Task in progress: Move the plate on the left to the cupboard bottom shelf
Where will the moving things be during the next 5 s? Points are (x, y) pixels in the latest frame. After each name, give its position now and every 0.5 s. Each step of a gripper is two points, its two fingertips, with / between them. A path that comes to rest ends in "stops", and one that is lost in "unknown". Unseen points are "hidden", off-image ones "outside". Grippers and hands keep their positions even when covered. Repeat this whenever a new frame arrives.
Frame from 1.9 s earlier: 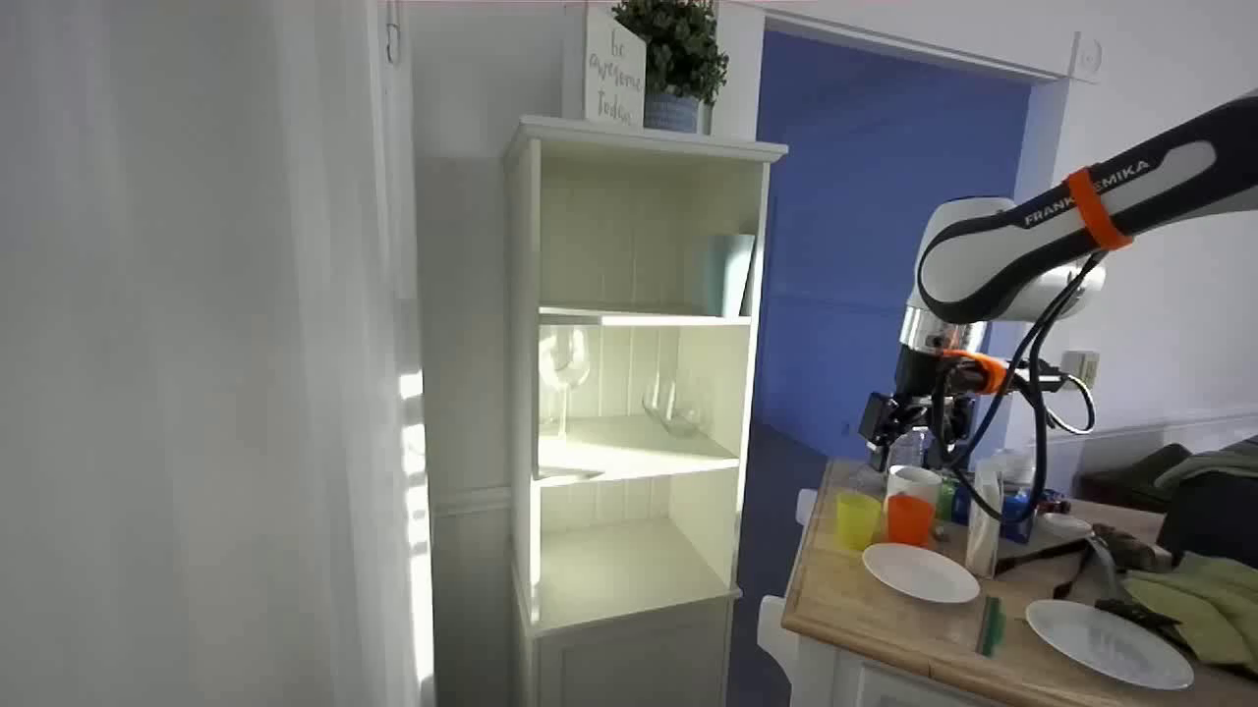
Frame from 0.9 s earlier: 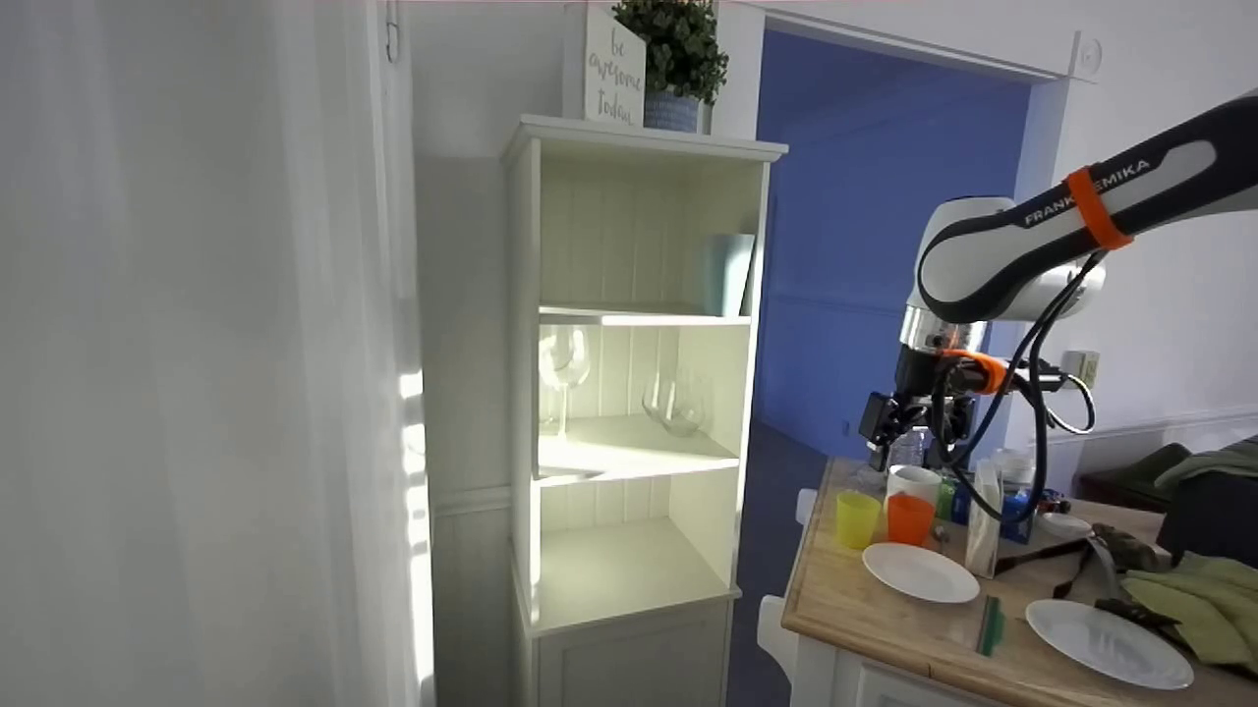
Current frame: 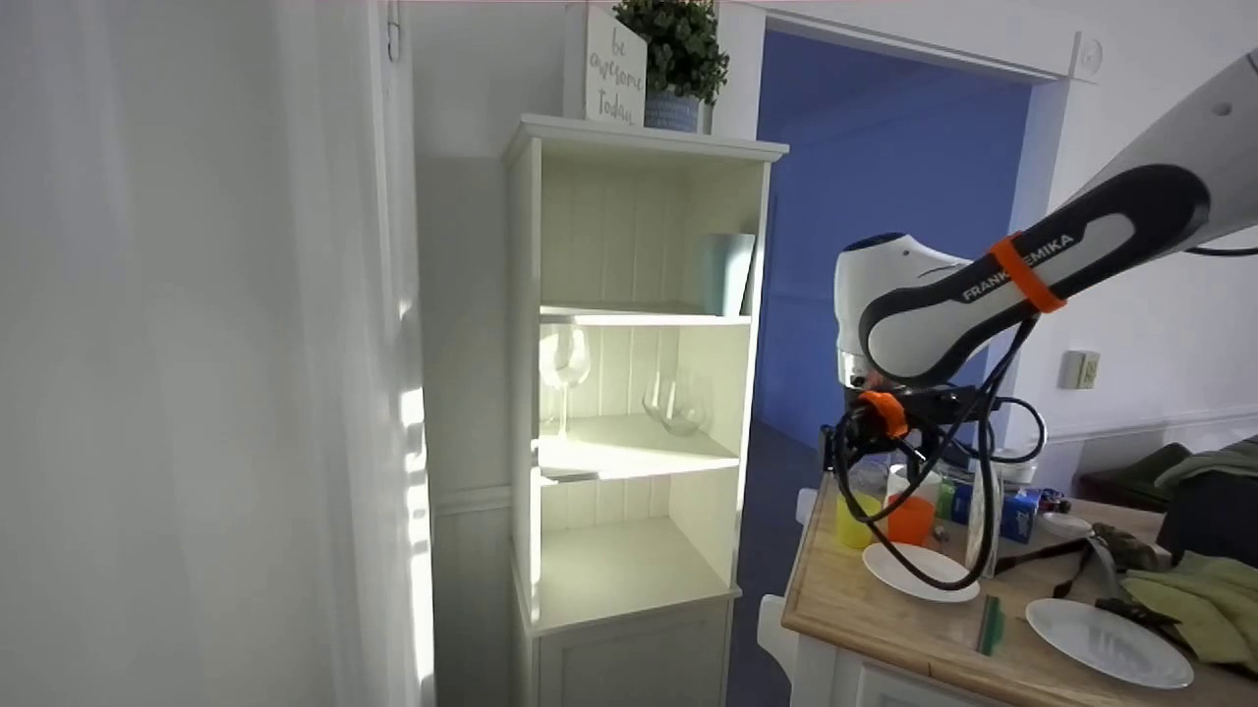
white plate: (920, 573) (920, 573) (920, 573) (920, 573) (920, 573) (920, 573) (920, 573) (924, 573) (927, 575) (943, 579) (955, 582)
gripper: (910, 482)/(847, 490) (926, 494)/(867, 509) (930, 509)/(879, 532) (927, 508)/(876, 531) (921, 529)/(872, 551) (914, 540)/(865, 561) (912, 543)/(864, 565) (919, 548)/(872, 571) (922, 551)/(876, 574) (915, 560)/(889, 574) (904, 570)/(898, 573)

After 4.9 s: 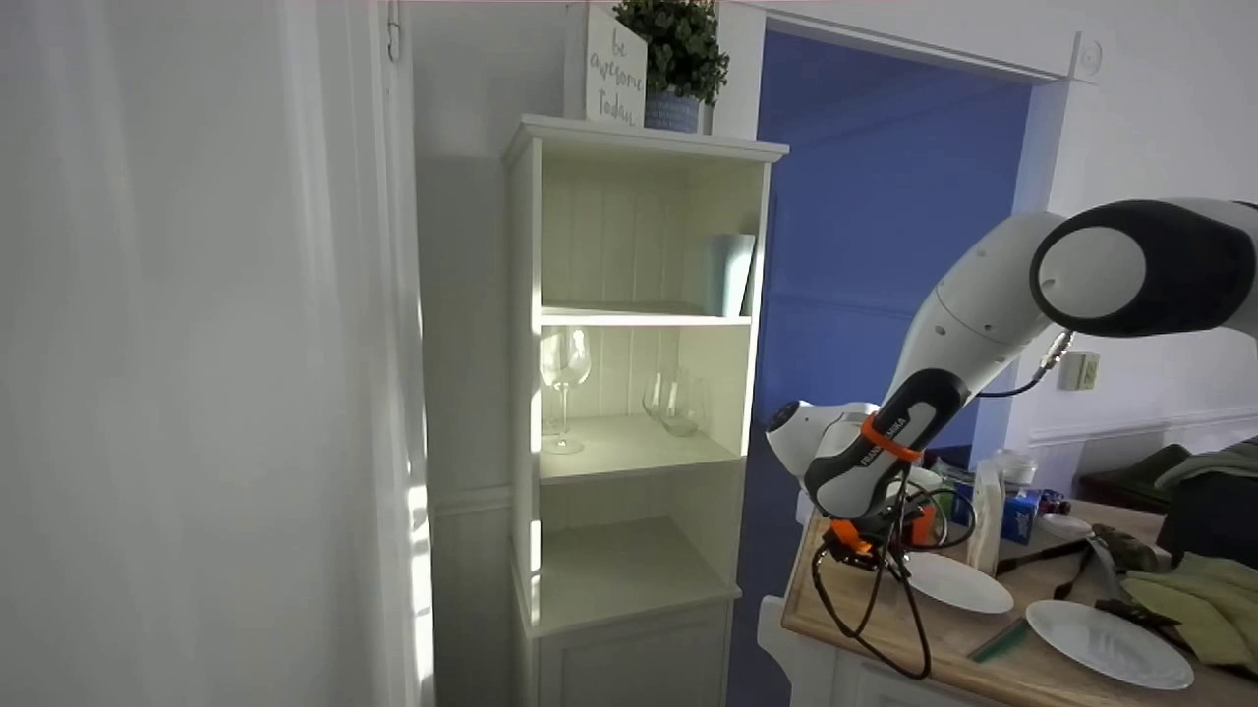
white plate: (955, 583) (949, 577) (952, 580) (949, 568) (908, 565) (827, 569) (776, 577) (756, 585) hidden (613, 562) (614, 559)
gripper: (904, 571)/(898, 574) (904, 562)/(900, 564) (898, 561)/(896, 562) (896, 557)/(894, 559) (851, 568)/(850, 570) (790, 585)/(789, 588) (732, 617)/(732, 620) (731, 616)/(731, 619) (653, 615)/(653, 618) (609, 596)/(609, 599) (618, 581)/(618, 584)

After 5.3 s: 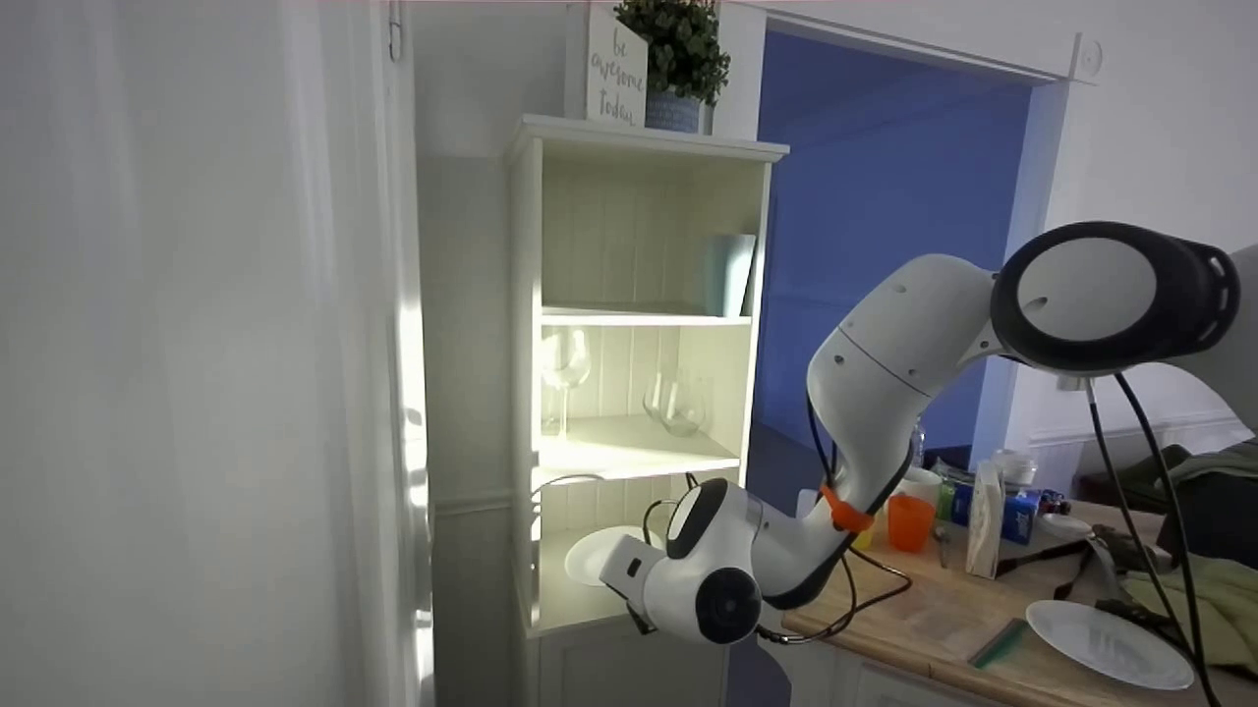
white plate: (615, 556) (609, 567) (599, 571) (591, 572) (587, 573) (583, 573) stops
gripper: (618, 581)/(619, 583) (616, 590)/(616, 593) (605, 592)/(606, 595) (593, 594)/(593, 596) (591, 596)/(592, 598) (591, 593)/(591, 596) (588, 582)/(593, 611) (585, 571)/(589, 598) (583, 568)/(587, 593) (580, 582)/(582, 608) (573, 590)/(575, 630)

